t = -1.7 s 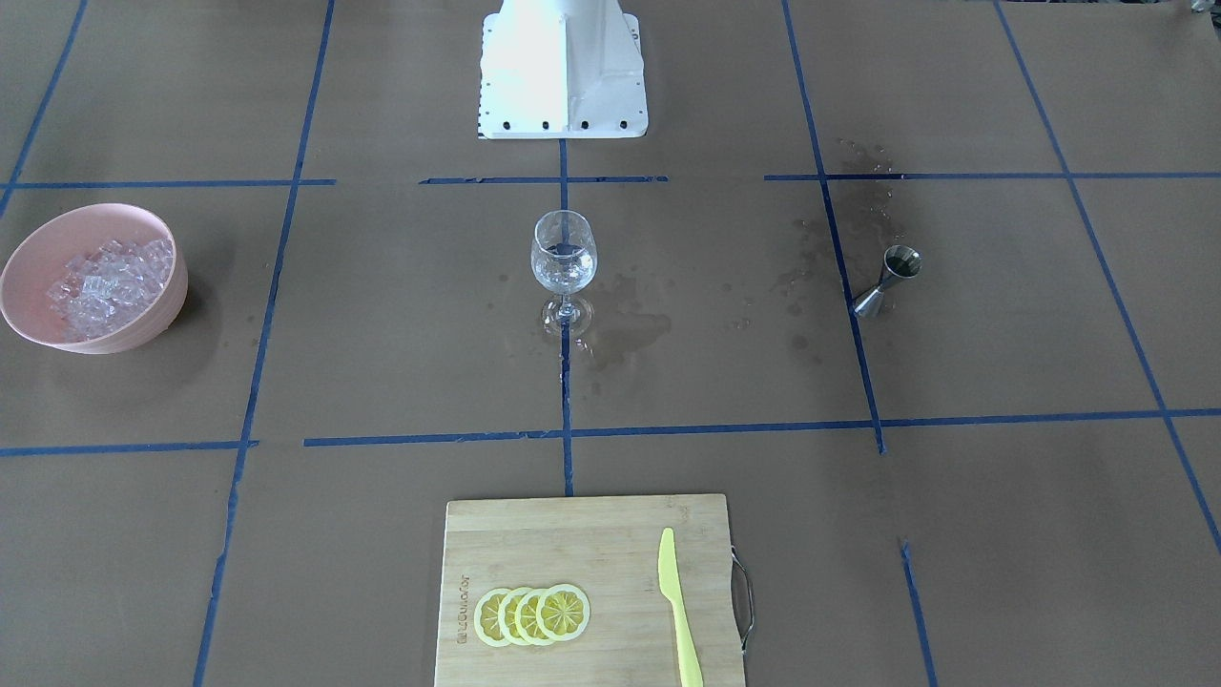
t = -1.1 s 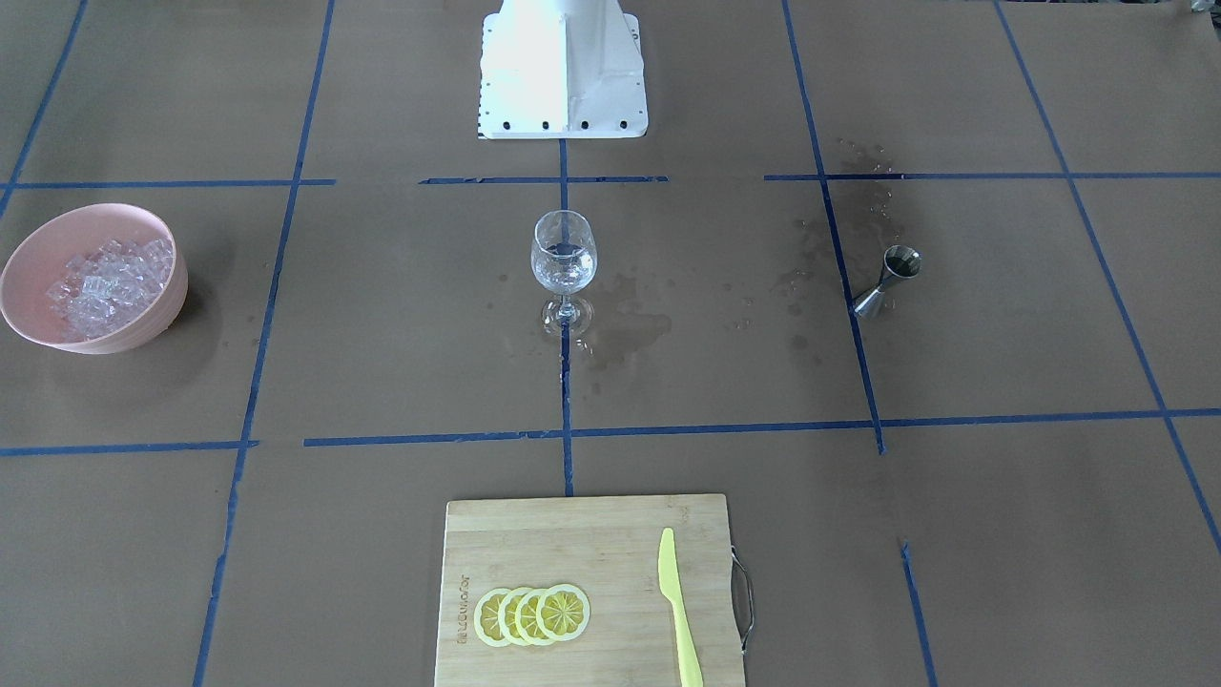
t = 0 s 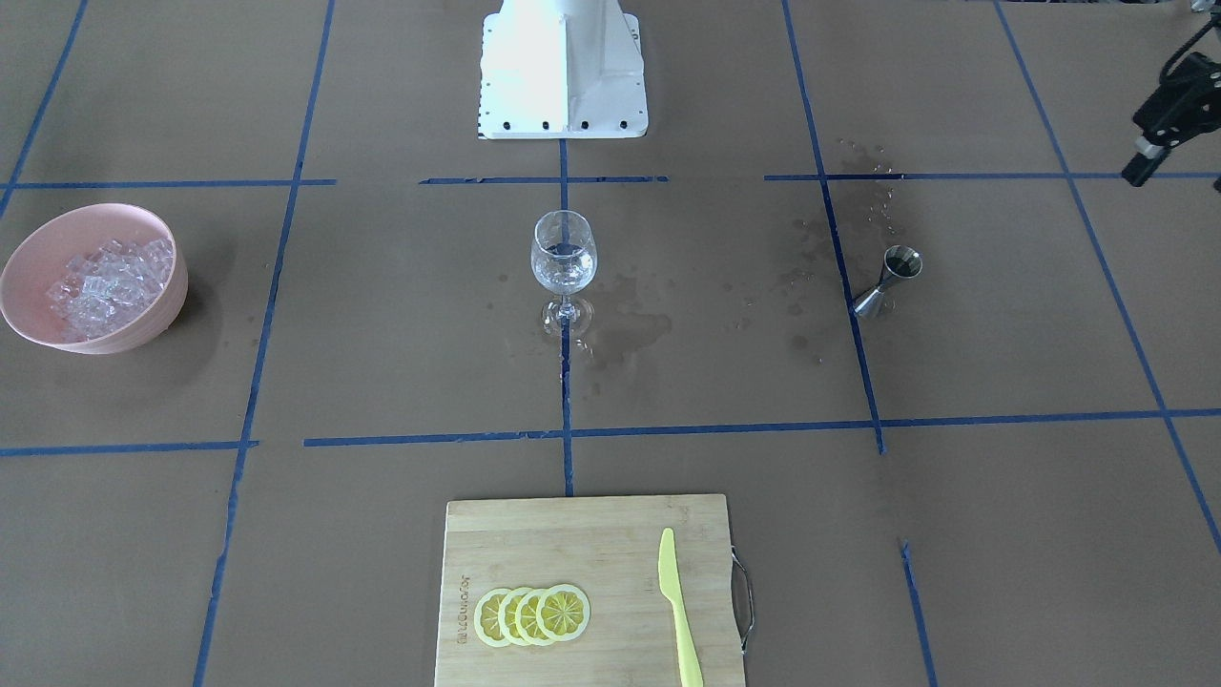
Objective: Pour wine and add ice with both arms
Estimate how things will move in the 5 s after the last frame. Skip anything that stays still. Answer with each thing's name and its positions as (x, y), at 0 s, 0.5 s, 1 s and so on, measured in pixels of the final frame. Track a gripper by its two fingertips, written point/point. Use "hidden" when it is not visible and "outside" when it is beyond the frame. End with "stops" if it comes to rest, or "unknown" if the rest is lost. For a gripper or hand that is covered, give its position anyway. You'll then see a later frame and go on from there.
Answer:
robot's left gripper: (1218, 194)/(1133, 183) (1080, 205)/(1009, 197) (1011, 207)/(944, 201) (943, 206)/(881, 205) (935, 225)/(875, 230) (925, 248)/(866, 255) (923, 256)/(864, 263) (911, 258)/(854, 264) (916, 262)/(858, 269) (915, 269)/(856, 276) (907, 278)/(855, 285)

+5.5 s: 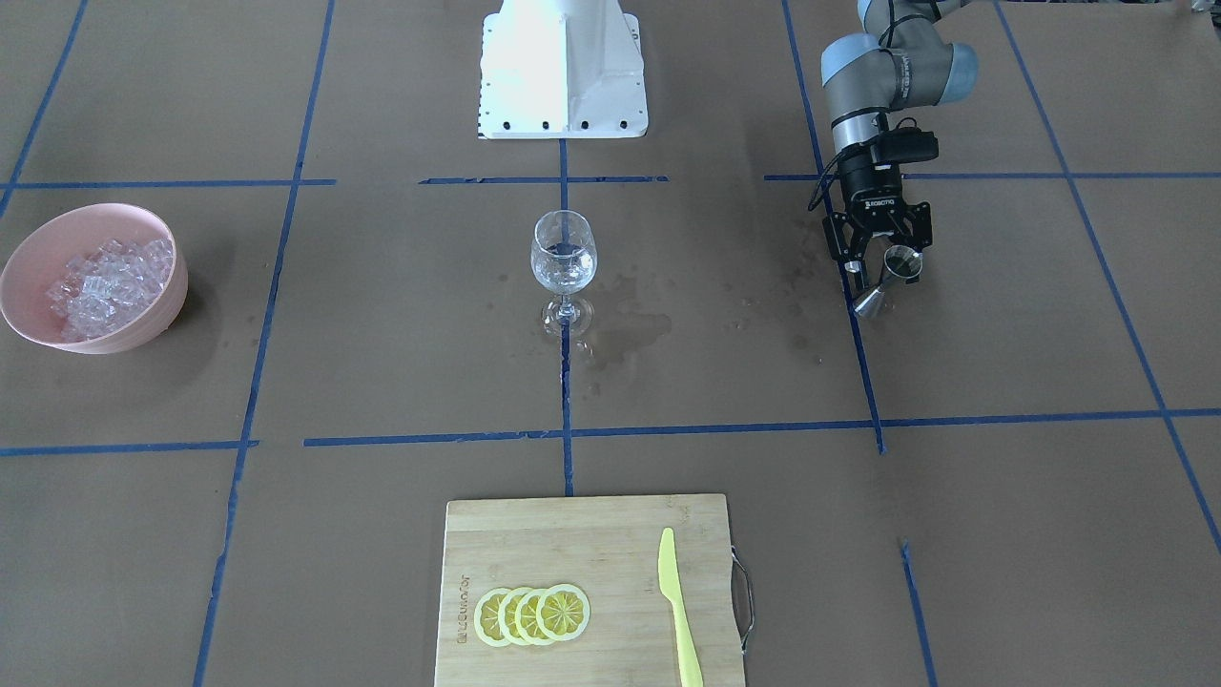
steel jigger: (887, 279) (887, 279) (887, 278) (881, 265) (876, 252) (852, 235) (788, 210) (723, 185) (680, 178) (657, 186) (633, 195)
robot's left gripper: (912, 283)/(865, 290) (907, 289)/(863, 295) (904, 295)/(870, 300) (893, 296)/(878, 298) (897, 283)/(880, 284) (862, 266)/(845, 266) (785, 247)/(766, 246) (716, 223)/(695, 222) (685, 218)/(664, 218) (658, 224)/(639, 225) (646, 226)/(629, 228)
robot's right gripper: outside outside outside outside outside outside outside outside outside (28, 258)/outside (65, 256)/outside

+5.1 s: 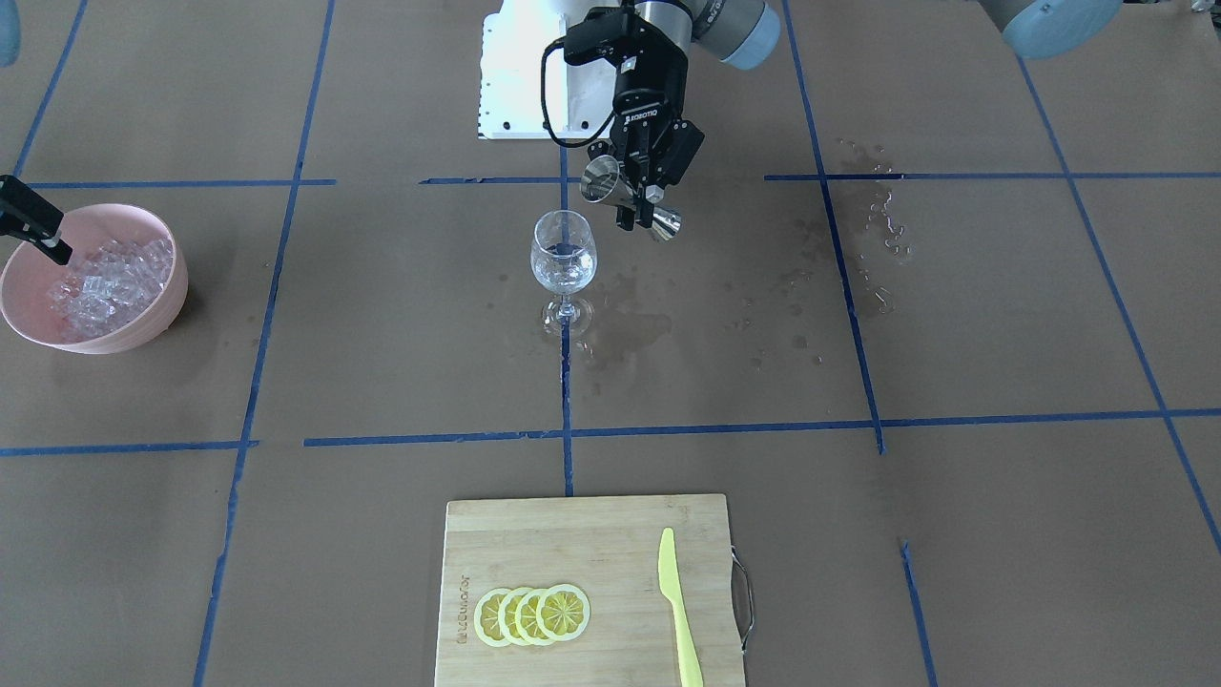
steel jigger: (628, 197) (629, 200) (631, 196) (632, 191) (634, 182) (635, 174) (637, 165) (675, 168) (734, 178) (793, 187) (833, 189)
robot's left gripper: (644, 226)/(628, 229) (641, 225)/(629, 230) (643, 221)/(634, 228) (645, 209)/(638, 218) (643, 199)/(639, 208) (639, 195)/(638, 205) (640, 184)/(636, 195) (660, 176)/(648, 186) (683, 197)/(669, 204) (783, 224)/(767, 230) (881, 208)/(862, 214)
robot's right gripper: (67, 256)/outside (69, 256)/outside (69, 255)/outside (70, 255)/outside (71, 255)/outside (73, 255)/outside (75, 255)/outside (74, 256)/outside (71, 258)/outside (68, 264)/outside (94, 270)/(16, 275)

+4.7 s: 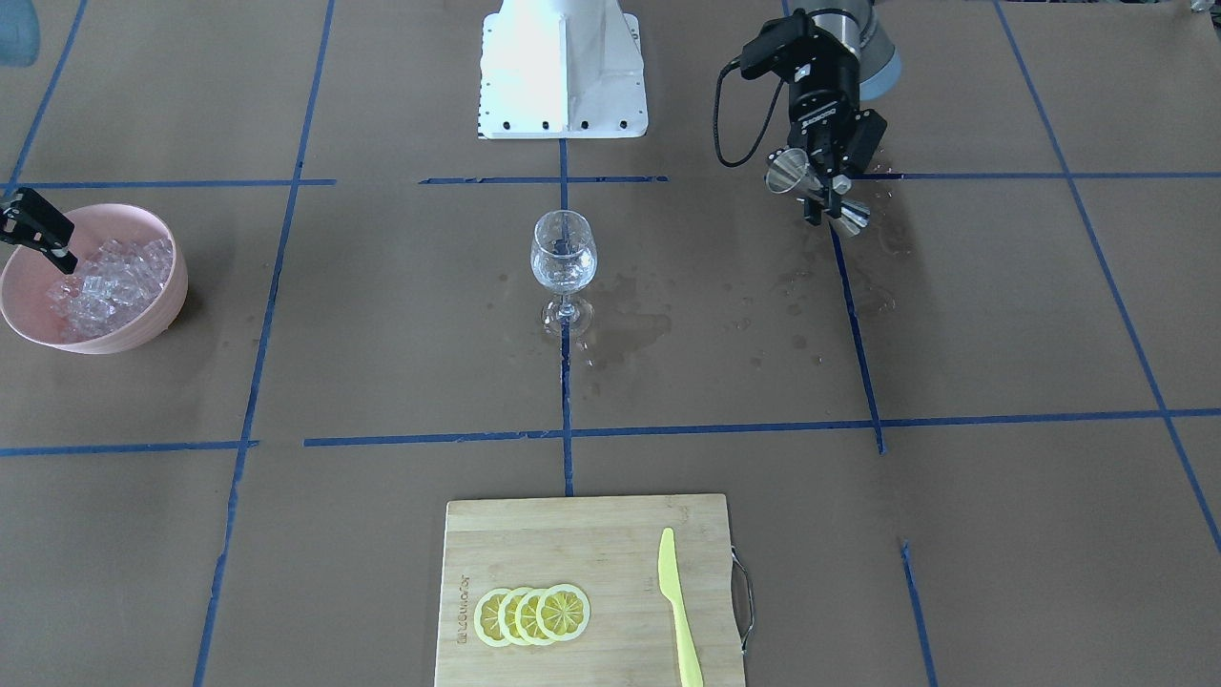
steel jigger: (816, 191) (843, 187) (870, 183) (897, 180) (900, 181) (898, 199) (902, 216) (915, 230) (927, 244) (908, 251) (897, 256)
clear ice cube: (92, 288) (92, 288) (92, 288) (92, 288) (92, 287) (90, 278) (89, 267) (87, 255) (86, 243) (90, 234) (98, 231)
robot's left gripper: (833, 216)/(816, 222) (902, 206)/(884, 212) (915, 205)/(896, 210) (917, 205)/(898, 211) (918, 207)/(899, 213) (913, 224)/(894, 228) (911, 251)/(893, 251) (931, 268)/(914, 268) (930, 273)/(914, 272) (905, 278)/(890, 278) (900, 283)/(885, 283)
robot's right gripper: (73, 266)/outside (108, 274)/(33, 280) (123, 277)/(54, 282) (114, 285)/(84, 287) (106, 283)/(88, 285) (106, 271)/(89, 274) (101, 264)/(83, 267) (93, 248)/(75, 251) (91, 234)/(74, 237) (95, 226)/(77, 230) (104, 223)/(86, 229)

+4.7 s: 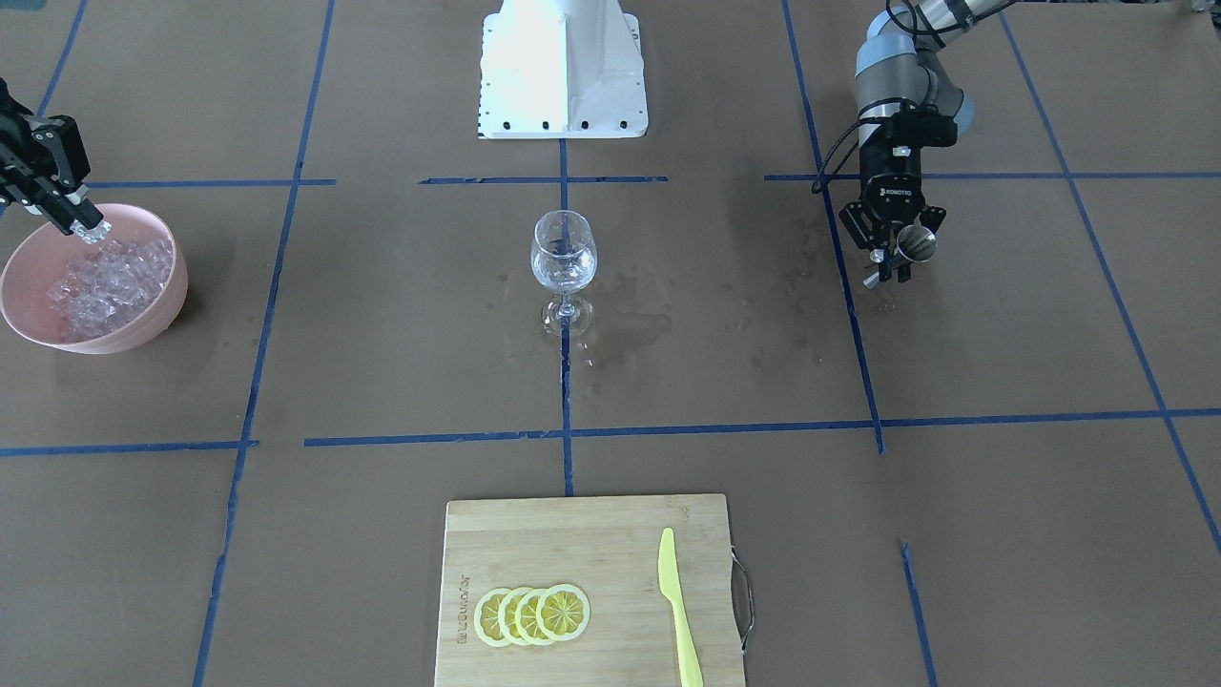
clear ice cube: (92, 231) (102, 232) (113, 233) (116, 232) (132, 230) (165, 227) (210, 223) (254, 219) (290, 217) (317, 215) (345, 213)
robot's left gripper: (902, 281)/(887, 280) (898, 284)/(883, 283) (888, 284)/(874, 283) (891, 287)/(877, 286) (896, 287)/(872, 286) (899, 287)/(870, 285) (917, 283)/(854, 279) (934, 279)/(871, 273) (922, 274)/(860, 264) (911, 255)/(850, 241) (907, 229)/(850, 210)
robot's right gripper: (98, 223)/(80, 228) (109, 224)/(91, 230) (120, 224)/(102, 230) (122, 223)/(104, 229) (133, 223)/(115, 229) (171, 219)/(154, 226) (229, 213)/(213, 221) (276, 211)/(259, 219) (284, 212)/(267, 220) (291, 213)/(275, 221) (324, 210)/(307, 218)

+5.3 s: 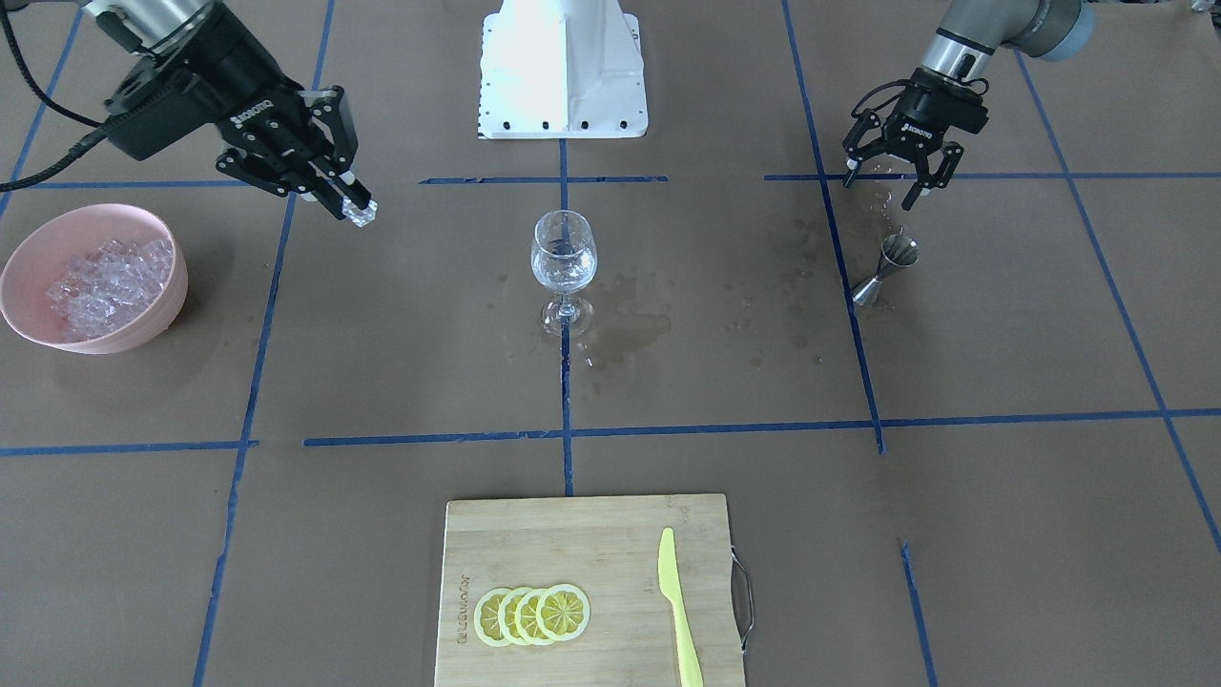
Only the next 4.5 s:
clear ice cube: (359, 212) (453, 199) (515, 203) (557, 217) (560, 233) (562, 249) (563, 259) stops
robot's left gripper: (901, 208)/(846, 187) (905, 186)/(849, 168) (921, 173)/(863, 156) (930, 173)/(872, 157) (935, 173)/(877, 157) (937, 159)/(878, 145) (951, 162)/(889, 150) (1055, 203)/(973, 191) (1155, 243)/(1055, 232) outside/(1199, 272)
robot's right gripper: (372, 205)/(355, 213) (472, 190)/(454, 198) (539, 196)/(522, 203) (572, 213)/(554, 220) (581, 214)/(551, 225) (589, 204)/(516, 229) (542, 227)/(464, 248) (440, 289)/(353, 307) (272, 363)/(175, 386) (42, 391)/outside

